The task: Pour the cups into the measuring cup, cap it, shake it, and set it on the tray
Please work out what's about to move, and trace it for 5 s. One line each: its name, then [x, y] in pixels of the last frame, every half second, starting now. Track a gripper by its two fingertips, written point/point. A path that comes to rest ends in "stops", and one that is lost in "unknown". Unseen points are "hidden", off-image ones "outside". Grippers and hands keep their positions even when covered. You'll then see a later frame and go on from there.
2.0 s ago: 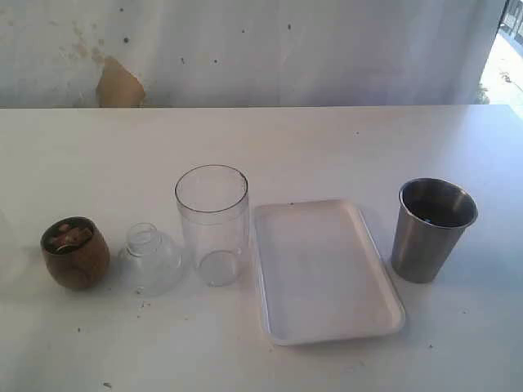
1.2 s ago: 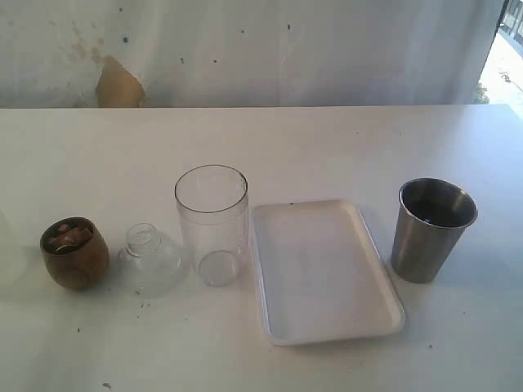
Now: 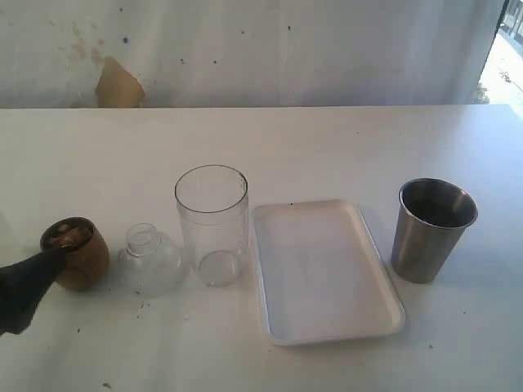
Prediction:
wooden cup: [75, 253] [75, 253] [75, 253] [86, 246] [86, 246] [86, 246] [86, 246] [86, 246] [88, 246] [92, 247] [98, 208]
clear domed shaker lid: [150, 260] [150, 260] [150, 260] [150, 260] [151, 259] [160, 254] [161, 253] [163, 250] stops
brown cubes and gold coins: [70, 240] [70, 240] [70, 240] [81, 233] [81, 233] [81, 233] [81, 233] [81, 233] [83, 233] [87, 234] [90, 193]
robot's left gripper: outside/[67, 258] [39, 266]/[97, 272] [53, 276]/[109, 282] [60, 243]/[113, 269] [71, 239]/[121, 263] [81, 227]/[128, 250] [84, 231]/[130, 253] [84, 234]/[131, 253] [91, 235]/[136, 253] [102, 237]/[134, 256] [103, 197]/[135, 214]

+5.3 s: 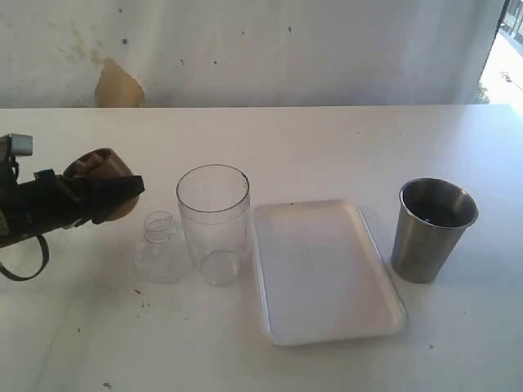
wooden cup: [102, 185] [142, 153] [181, 122] [207, 102] [210, 104] [212, 113] [195, 101] [188, 104] [194, 111] [198, 117] [207, 118]
brown cubes and gold coins: [92, 168] [135, 140] [179, 112] [208, 95] [213, 99] [215, 111] [197, 101] [192, 105] [198, 114] [201, 123] [209, 129]
robot's left gripper: [121, 180]/[146, 183] [158, 105]/[184, 126] [202, 77]/[228, 110] [226, 91]/[248, 131] [228, 86]/[247, 133] [234, 95]/[246, 149] [225, 79]/[237, 135] [212, 77]/[221, 135] [223, 82]/[228, 141] [226, 91]/[224, 151] [237, 86]/[234, 148]

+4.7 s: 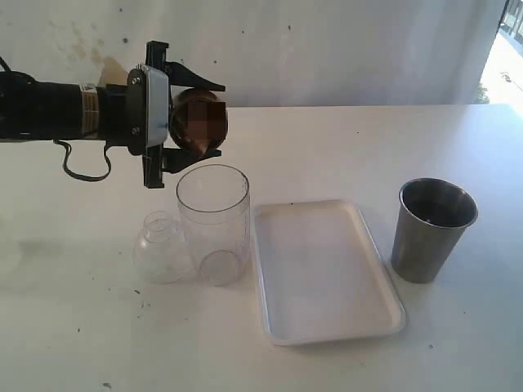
wooden cup: [198, 119] [213, 118] [209, 119] [212, 120] [212, 123] [213, 124] stops
brown cubes and gold coins: [201, 127] [215, 131] [210, 133] [213, 136] [212, 140] [222, 261] [222, 262] [222, 263] [222, 263] [219, 260] [218, 259]
robot's left gripper: [227, 90]/[223, 150] [240, 89]/[237, 149] [241, 87]/[234, 146] [244, 88]/[232, 144] [246, 89]/[231, 142] [247, 89]/[230, 139] [254, 89]/[236, 136] [254, 89]/[236, 136] [256, 93]/[235, 133] [258, 99]/[234, 127] [258, 97]/[235, 128]

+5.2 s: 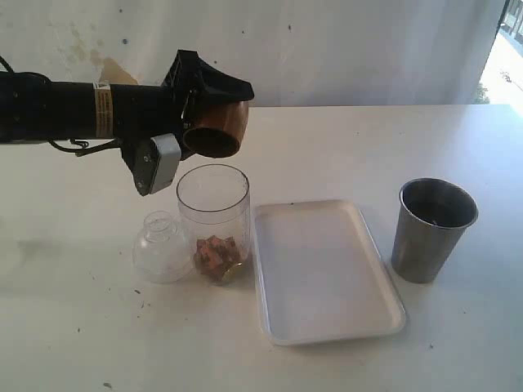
wooden cup: [217, 125] [214, 109] [212, 99] hidden hidden [265, 28] [237, 44] [144, 90] [150, 144] [151, 159] [149, 165]
robot's left gripper: [256, 93]/[236, 133] [253, 85]/[238, 137] [237, 59]/[235, 119] [193, 4]/[232, 43] outside [333, 16]/[375, 26] outside/[252, 3] [148, 90]/[184, 94] [152, 149]/[186, 153] [148, 158]/[183, 166] [143, 162]/[187, 170]

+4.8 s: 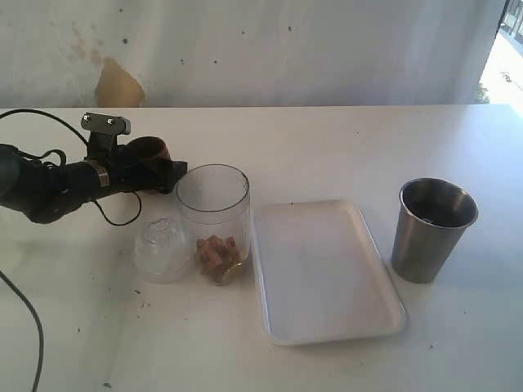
robot's left gripper: [144, 158]/[188, 168] [143, 154]/[187, 161] [134, 102]/[183, 107] [70, 47]/[126, 54] [50, 44]/[50, 44] [87, 157]/[105, 159] [1, 174]/[1, 174] outside outside outside outside

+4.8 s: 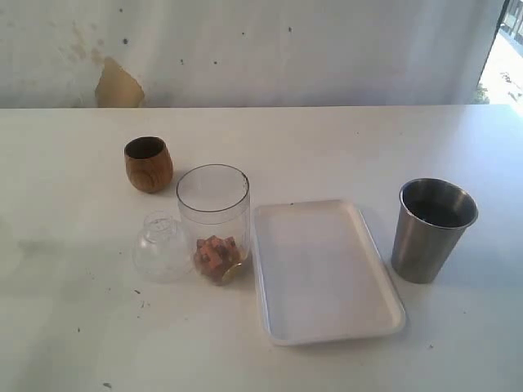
robot's right gripper: outside outside outside outside outside outside outside [485, 222]/outside [415, 248]/[496, 226] [397, 241]/[468, 224] [388, 245]/[455, 231]

